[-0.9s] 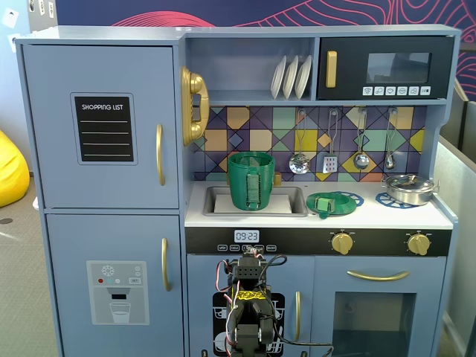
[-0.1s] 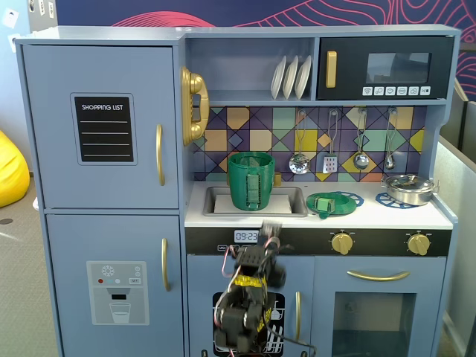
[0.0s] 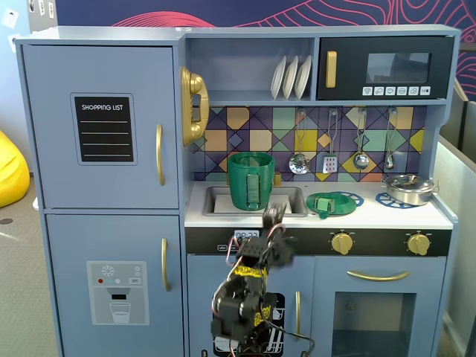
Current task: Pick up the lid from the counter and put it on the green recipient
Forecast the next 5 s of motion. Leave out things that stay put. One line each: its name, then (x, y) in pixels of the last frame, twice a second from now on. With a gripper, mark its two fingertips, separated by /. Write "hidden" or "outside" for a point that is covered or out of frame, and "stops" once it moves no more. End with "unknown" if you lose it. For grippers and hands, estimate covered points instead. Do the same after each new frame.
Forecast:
green lid: (331, 204) (331, 204) (331, 204) (328, 198) (313, 169) (274, 149) (252, 154) (248, 156) stops
black robot gripper: (271, 232)/(281, 233) (300, 209)/(319, 209) (316, 199)/(335, 199) (318, 198)/(330, 199) (301, 170)/(313, 171) (267, 150)/(280, 150) (248, 155)/(261, 155) (245, 158)/(259, 158) (247, 160)/(268, 158) (248, 192)/(266, 191) (249, 223)/(263, 223)

